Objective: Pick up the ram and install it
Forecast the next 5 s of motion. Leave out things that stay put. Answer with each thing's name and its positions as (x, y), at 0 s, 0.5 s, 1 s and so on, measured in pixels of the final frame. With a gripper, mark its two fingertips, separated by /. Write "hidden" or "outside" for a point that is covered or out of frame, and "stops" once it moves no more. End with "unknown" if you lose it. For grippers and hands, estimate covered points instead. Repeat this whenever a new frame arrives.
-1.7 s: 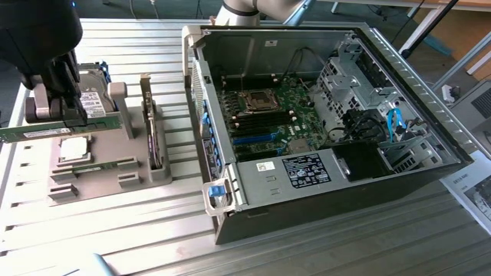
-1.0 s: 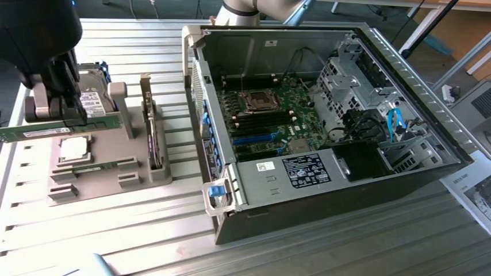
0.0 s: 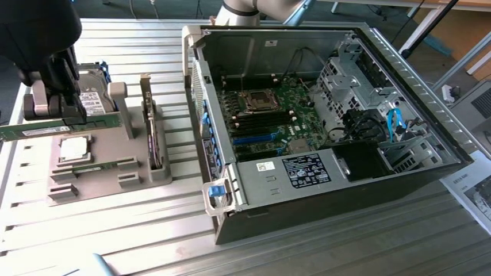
green RAM stick: (57, 126) (64, 126) (73, 125) (77, 125) (81, 125) (83, 124) (92, 124) (102, 123) (113, 122) (125, 121) (138, 120)
black robot gripper: (75, 124)/(76, 120) (83, 124)/(84, 119) (92, 123)/(93, 118) (97, 122)/(97, 118) (100, 122)/(101, 117) (102, 122)/(103, 117) (110, 121)/(111, 117) (120, 121)/(121, 116) (132, 120)/(132, 115) (144, 118)/(144, 114) (156, 117)/(156, 113)

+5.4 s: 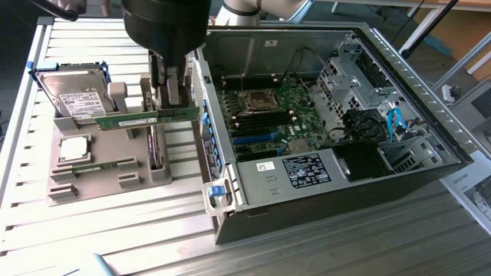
green RAM stick: (147, 119) (162, 118) (176, 117) (191, 115) (207, 114) (221, 113) (234, 112) (246, 111) (260, 110) (273, 109) (283, 108)
black robot gripper: (166, 117)/(166, 112) (179, 115)/(179, 111) (192, 114)/(192, 110) (206, 113)/(206, 109) (221, 112)/(221, 107) (234, 111)/(234, 106) (246, 110)/(246, 105) (258, 109)/(258, 104) (271, 108)/(271, 103) (283, 107)/(283, 103) (293, 106)/(293, 102)

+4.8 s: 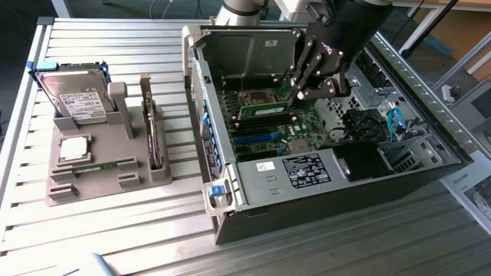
green RAM stick: (281, 108) (287, 108) (293, 107) (300, 107) (305, 107) stops
black robot gripper: (291, 107)/(291, 102) (297, 106)/(297, 102) (304, 105)/(303, 101) (310, 105)/(310, 101) (315, 104)/(315, 100) stops

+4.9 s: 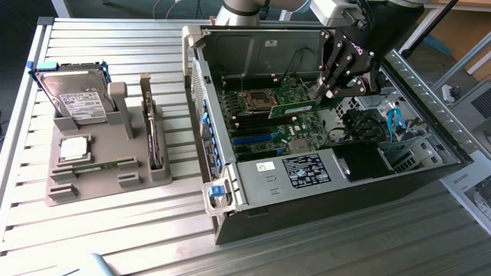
green RAM stick: (306, 107) (306, 107) (307, 107) (308, 106) (308, 106) (307, 103) (304, 98) (301, 94) (298, 89) (295, 85) (292, 81)
black robot gripper: (318, 105)/(316, 101) (318, 105)/(316, 101) (318, 105)/(317, 101) (318, 104)/(317, 100) (319, 104)/(317, 100) (317, 101)/(316, 97) (314, 96)/(313, 92) (311, 92)/(310, 88) (308, 87)/(307, 83) (305, 83)/(304, 79) (302, 79)/(302, 75)

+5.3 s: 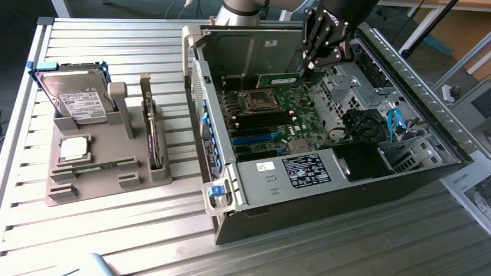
green RAM stick: (291, 79) (289, 76) (288, 74) (287, 73) (287, 73) (286, 74) (285, 75) (284, 77) (282, 80) (280, 85) (278, 90)
black robot gripper: (301, 77)/(300, 73) (299, 73)/(298, 70) (298, 72)/(297, 68) (297, 71)/(296, 67) (297, 71)/(296, 67) (296, 72)/(295, 68) (295, 73)/(294, 69) (294, 75)/(293, 71) (292, 77)/(292, 74) (290, 83)/(289, 79) (288, 88)/(287, 84)

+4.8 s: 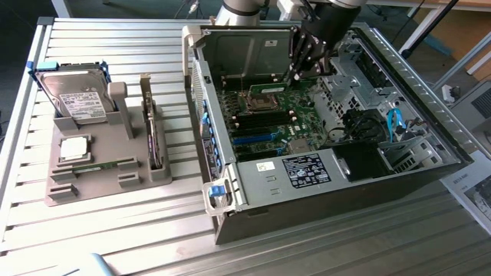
green RAM stick: (279, 88) (277, 92) (276, 97) (274, 100) (272, 104) (272, 107) (271, 107) (271, 107) (269, 110) stops
black robot gripper: (288, 86)/(288, 82) (287, 90)/(286, 86) (285, 94)/(285, 91) (283, 98)/(283, 95) (282, 102)/(281, 99) (281, 104)/(280, 101) (280, 105)/(279, 101) (279, 105)/(278, 102) (278, 108)/(277, 105) stops

